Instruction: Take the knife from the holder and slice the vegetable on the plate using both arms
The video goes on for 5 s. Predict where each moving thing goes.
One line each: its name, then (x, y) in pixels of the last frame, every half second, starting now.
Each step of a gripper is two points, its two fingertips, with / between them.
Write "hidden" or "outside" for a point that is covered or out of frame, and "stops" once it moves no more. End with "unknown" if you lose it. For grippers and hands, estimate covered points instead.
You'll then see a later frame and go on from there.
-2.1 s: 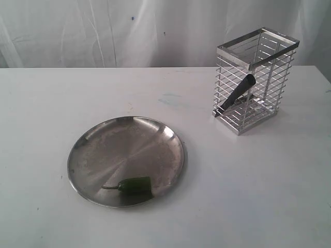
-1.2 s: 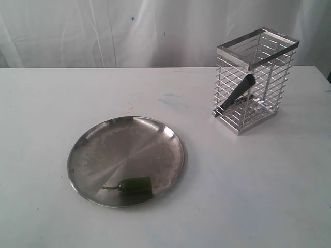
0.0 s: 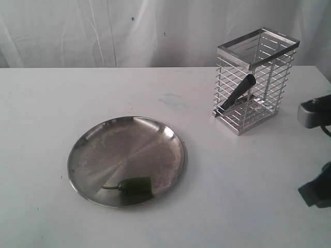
black knife: (236, 95) (236, 95) (236, 95) (236, 95) (235, 99) (235, 100) (236, 102) stops
robot's right gripper: (314, 204)/(314, 204) (278, 104)/(293, 101) (229, 88)/(256, 88) (226, 92)/(248, 91) (233, 90)/(241, 90) (233, 92)/(242, 92) (230, 88)/(251, 88) (256, 69)/(279, 74) (253, 82)/(271, 94) (243, 91)/(260, 104) (241, 101)/(258, 114)

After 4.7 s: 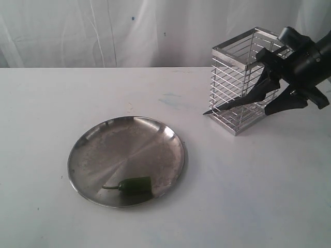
black knife: (236, 103) (236, 103) (236, 103) (232, 108) (232, 110) (241, 106) (259, 90) (272, 79) (276, 68) (290, 48) (290, 62)
wire knife holder: (247, 81) (247, 81) (247, 81) (243, 83) (239, 84) stops
robot's right gripper: (242, 100)/(259, 113) (235, 98)/(250, 112) (234, 96)/(245, 107) (237, 103)/(244, 110) (238, 104)/(244, 110) (251, 95)/(258, 100) (271, 74)/(279, 79) (301, 41)/(311, 48) (304, 40)/(315, 49) outside outside

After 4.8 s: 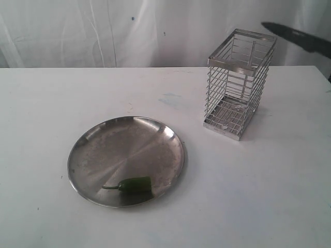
black knife: (313, 44) (257, 88) (206, 127) (181, 144) (156, 161) (156, 164) (157, 168) (158, 171) (157, 171) (157, 171) (159, 167)
robot's right gripper: outside (269, 121)/(275, 122) (235, 139)/(240, 142) (179, 143)/(182, 149) (174, 151)/(179, 157) (178, 161)/(191, 172) (187, 151)/(203, 157) (192, 154)/(208, 161) (186, 173)/(202, 178) (181, 178)/(196, 182) (181, 188)/(187, 189)

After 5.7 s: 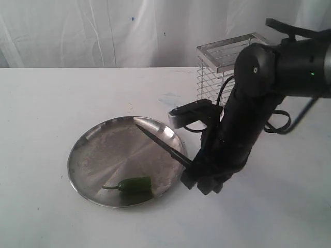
black knife: (171, 151) (185, 130) (185, 127) (182, 123) (193, 123) (201, 124) (200, 124) stops
round steel plate: (126, 161) (126, 161) (126, 161) (126, 161) (126, 161) (126, 161) (126, 161) (126, 161) (126, 161) (127, 158) (127, 154)
green pepper: (132, 184) (132, 184) (132, 184) (132, 184) (132, 184) (132, 184) (132, 184) (132, 184) (132, 184) (133, 171) (134, 158)
robot's left gripper: outside outside outside outside (116, 142)/(116, 143) (136, 124)/(143, 133) (53, 100)/(55, 102) (127, 150)/(130, 160) (131, 169)/(132, 197) (130, 154)/(134, 169) (128, 151)/(135, 163)
robot's right gripper: (201, 193)/(208, 187) (218, 181)/(227, 174) (226, 197)/(235, 189) (209, 173)/(217, 166) (218, 174)/(227, 169) (219, 172)/(228, 168) (216, 171)/(225, 168) (215, 172)/(225, 168) (214, 172)/(223, 169) stops

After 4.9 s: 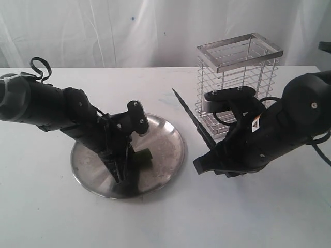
black knife: (199, 126) (198, 126) (198, 126) (168, 125) (143, 122) (162, 112) (166, 105) (168, 99) (166, 99) (164, 100) (162, 100)
round steel plate: (127, 155) (127, 153) (127, 153) (127, 153) (127, 153) (127, 153) (124, 152) stops
green pepper: (134, 159) (118, 147) (113, 144) (107, 140) (101, 136) (100, 135) (99, 133) (98, 132) (97, 130) (96, 128) (99, 130)
robot's left gripper: (128, 152)/(135, 165) (110, 136)/(118, 147) (107, 137)/(121, 155) (107, 90)/(113, 96) (80, 85)/(81, 85) (105, 109)/(106, 109) (99, 132)/(111, 142) (104, 140)/(105, 141) (98, 122)/(105, 131) (94, 122)/(102, 135) (99, 119)/(105, 129)
robot's right gripper: (212, 173)/(222, 170) (211, 173)/(220, 170) (211, 173)/(220, 170) (200, 171)/(209, 167) (150, 155)/(158, 152) (175, 142)/(183, 138) (181, 129)/(189, 127) (181, 131)/(189, 128) (179, 131)/(187, 128) (176, 133)/(184, 130) (174, 133)/(182, 131)

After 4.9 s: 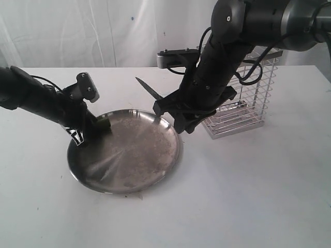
black knife: (162, 101) (162, 98) (162, 95) (162, 93) (162, 93) (162, 98) (155, 119) (141, 123) (142, 137) (144, 152) (144, 154)
green pepper: (96, 129) (113, 136) (123, 148) (123, 151) (122, 148) stops
robot's left gripper: (96, 121)/(102, 130) (113, 129)/(117, 139) (125, 143)/(130, 153) (121, 142)/(127, 150) (120, 141)/(130, 153) (121, 130)/(130, 142) (115, 85)/(116, 86) (116, 76)/(117, 76) (131, 94)/(132, 94) (127, 88)/(128, 88) (127, 88)/(128, 88)
robot's right gripper: (174, 133)/(182, 131) (173, 131)/(181, 129) (173, 127)/(181, 125) (173, 127)/(181, 124) (173, 127)/(181, 124) (173, 127)/(181, 125) (161, 156)/(170, 152) (153, 171)/(163, 168) (157, 182)/(167, 179) (150, 189)/(160, 186) (150, 191)/(160, 188)

